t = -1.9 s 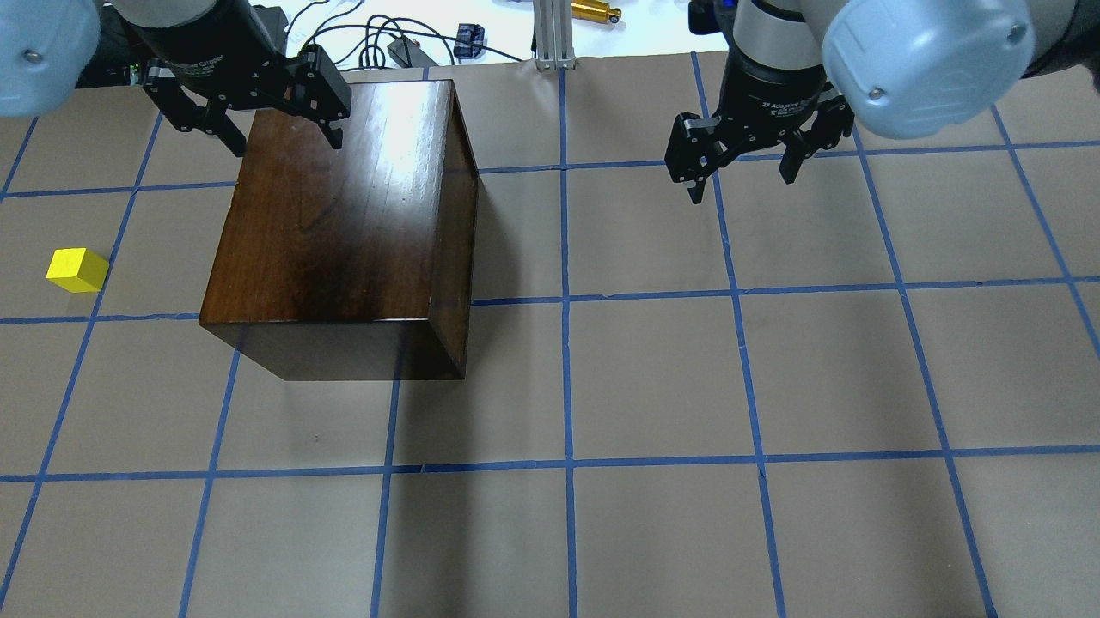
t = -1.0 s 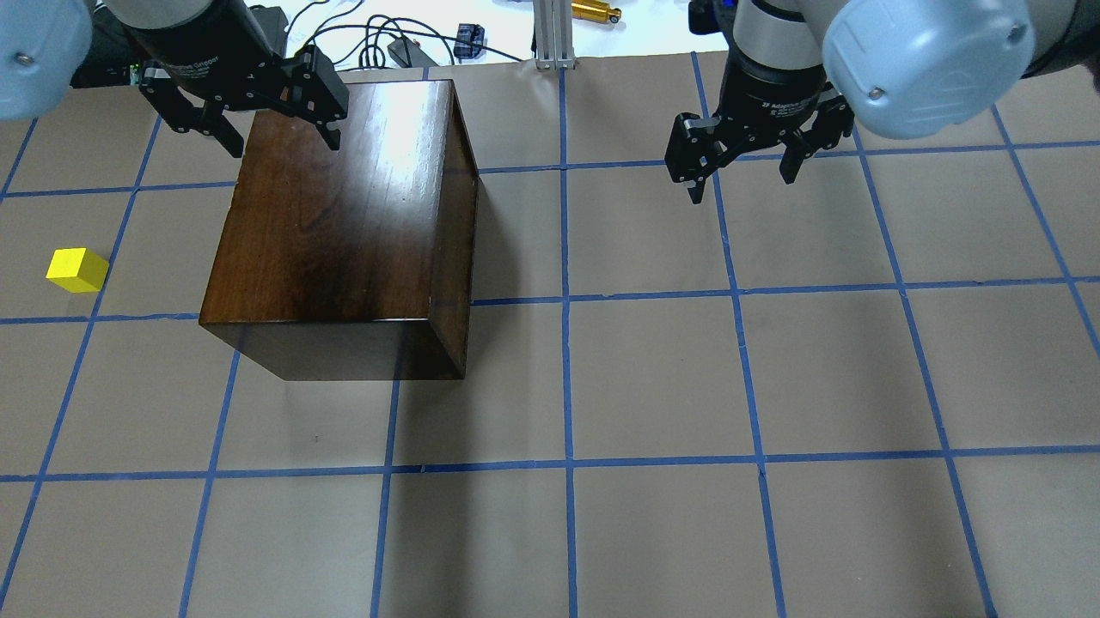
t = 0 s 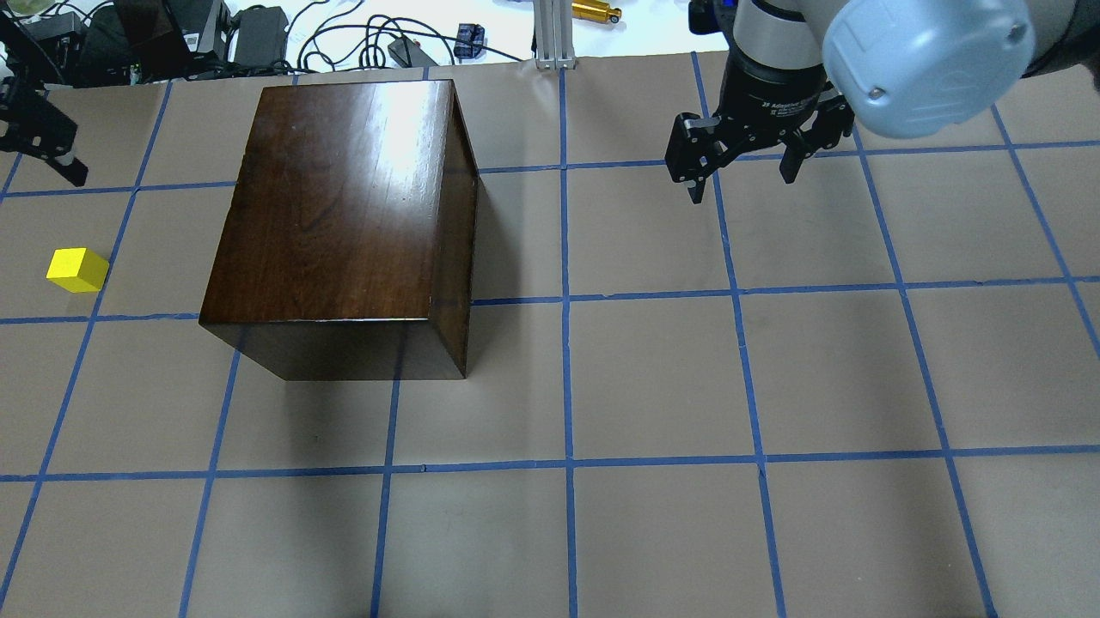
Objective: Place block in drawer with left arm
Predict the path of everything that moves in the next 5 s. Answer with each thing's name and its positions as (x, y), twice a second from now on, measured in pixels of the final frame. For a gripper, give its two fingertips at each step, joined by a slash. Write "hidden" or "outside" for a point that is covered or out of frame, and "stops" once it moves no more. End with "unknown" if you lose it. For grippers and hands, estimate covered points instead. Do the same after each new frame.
wooden drawer with metal handle: hidden hidden hidden hidden hidden hidden hidden hidden (302, 227) (266, 228) (231, 230)
left gripper: (0, 194)/(81, 182) outside (0, 235)/(21, 220) (17, 240)/(66, 226) (81, 231)/(127, 218) (151, 219)/(187, 205) (203, 221)/(232, 202) (216, 229)/(240, 208) (208, 237)/(232, 215) (165, 248)/(187, 225) (124, 260)/(143, 236)

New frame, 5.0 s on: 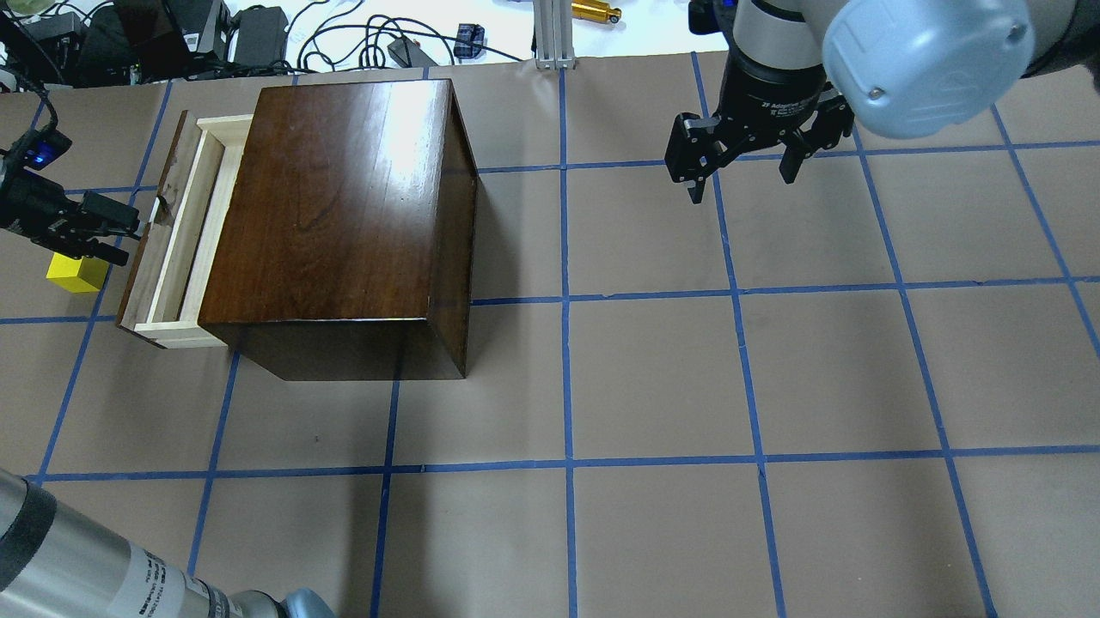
left gripper: (126, 259)/(144, 235) (96, 262)/(121, 241) (62, 249)/(102, 233) (15, 244)/(44, 228) (0, 229)/(37, 218) (91, 197)/(178, 185) (155, 184)/(255, 175) (206, 177)/(305, 172) (217, 174)/(316, 174) (125, 184)/(220, 187) (33, 194)/(125, 200)

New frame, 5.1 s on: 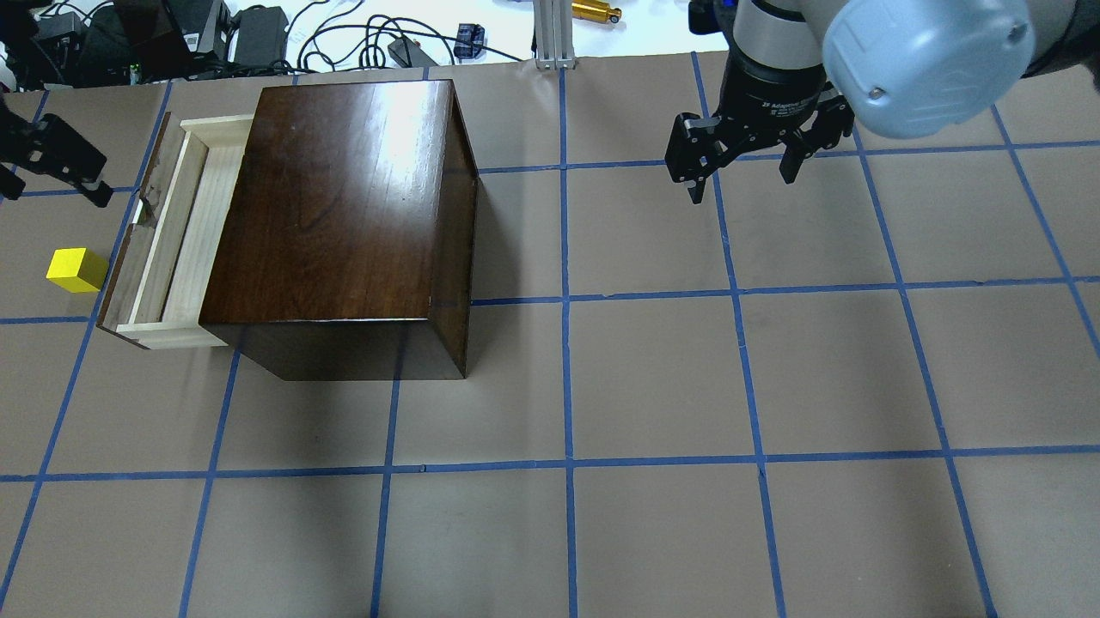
left gripper: (14, 196)/(105, 203) (1, 200)/(44, 223) (0, 188)/(11, 221) (4, 180)/(14, 228) (32, 193)/(31, 246) (69, 214)/(50, 267) (76, 235)/(58, 288) (87, 246)/(68, 299) (91, 249)/(74, 302) stops

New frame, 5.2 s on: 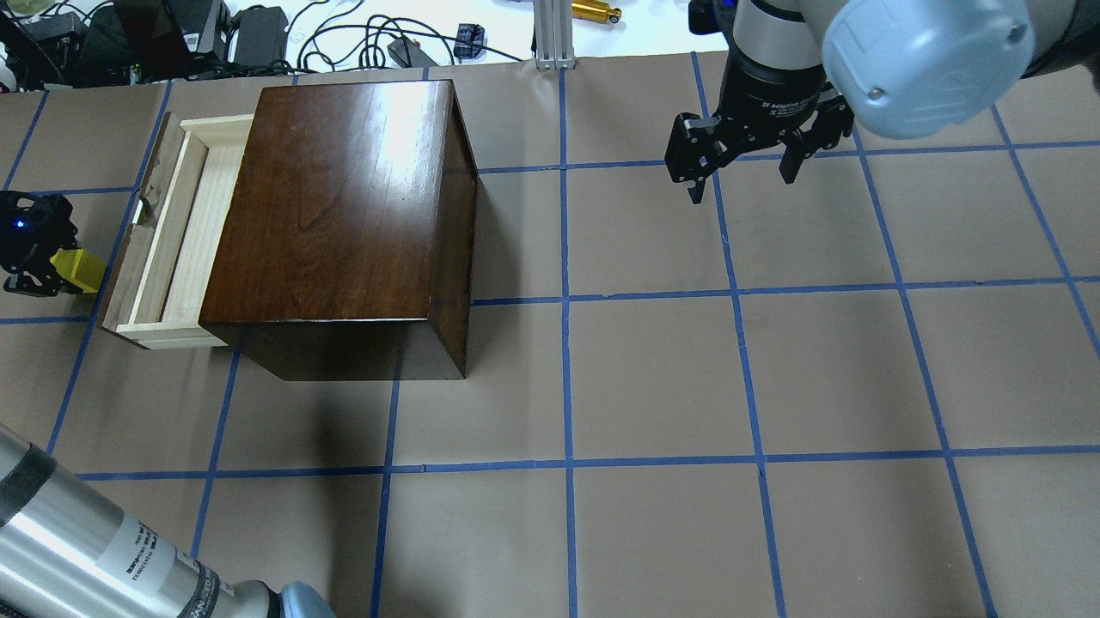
yellow block: (77, 270) (76, 268) (75, 268) (74, 268) (53, 256) (35, 222) (79, 193) (162, 190) (197, 201) (205, 213) (208, 218)
left gripper: (82, 249)/(79, 292) (81, 247)/(79, 290) (80, 246)/(78, 289) (79, 246)/(77, 288) (56, 231)/(56, 277) (35, 194)/(35, 248) (78, 165)/(79, 221) (159, 162)/(162, 217) (190, 164)/(190, 221) (190, 162)/(184, 222) (160, 164)/(165, 226)

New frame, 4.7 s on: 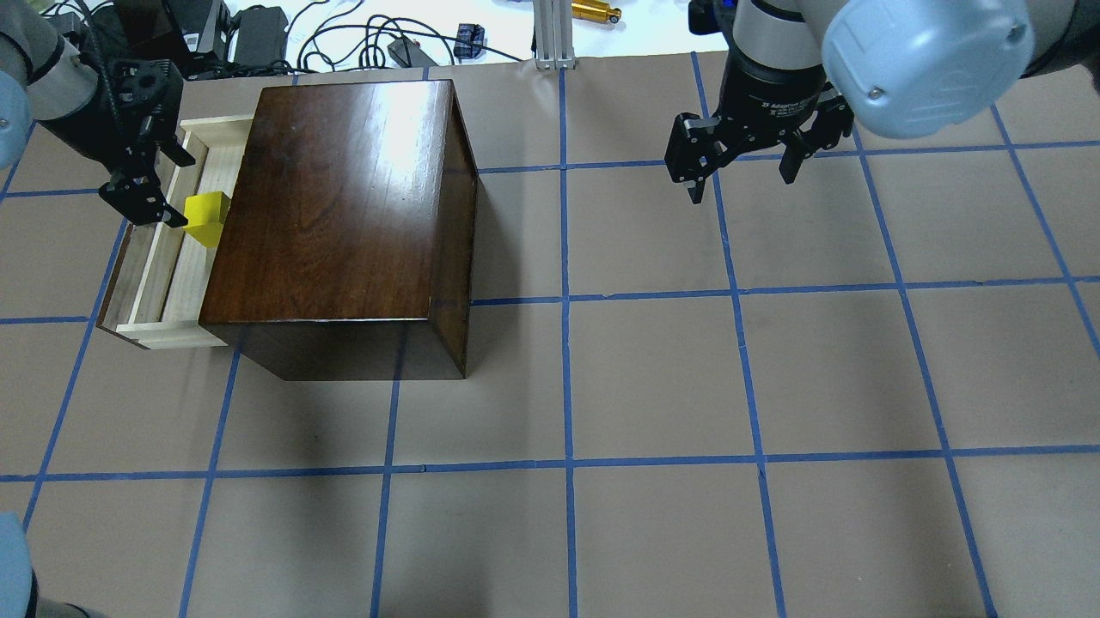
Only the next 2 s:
left gripper: (191, 161)/(182, 223) (141, 166)/(155, 228) (99, 171)/(136, 230) (160, 179)/(233, 212) (235, 197)/(327, 205)

